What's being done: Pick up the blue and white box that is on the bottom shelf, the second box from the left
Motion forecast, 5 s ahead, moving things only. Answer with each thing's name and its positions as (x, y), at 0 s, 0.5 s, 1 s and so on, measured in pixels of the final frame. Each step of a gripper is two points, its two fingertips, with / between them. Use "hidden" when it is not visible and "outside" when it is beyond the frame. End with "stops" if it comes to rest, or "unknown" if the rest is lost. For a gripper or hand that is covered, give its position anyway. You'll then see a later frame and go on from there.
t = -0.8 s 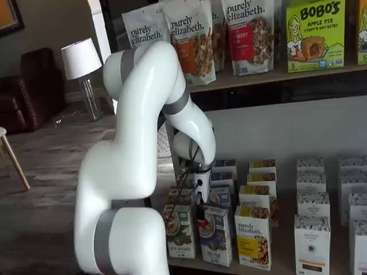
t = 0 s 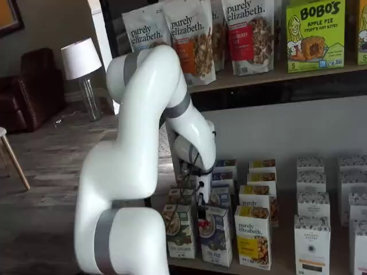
gripper: (202, 216)/(206, 198) (205, 217)/(209, 199) (208, 217)/(211, 199) (209, 220)/(213, 203) (210, 222)/(214, 206) (211, 224)/(214, 208) (211, 226)/(214, 210) (210, 226)/(213, 213) stops

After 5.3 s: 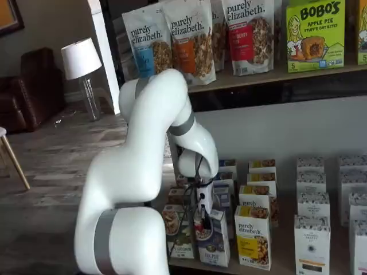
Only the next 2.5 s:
blue and white Flax Plus box: (212, 237) (207, 241) (203, 241) (195, 233) (186, 224) (180, 211)
gripper: (207, 225)/(209, 215) (202, 228)/(204, 218) (197, 227)/(200, 217) (190, 218)/(193, 208) (180, 207)/(184, 197) (173, 194)/(178, 184)

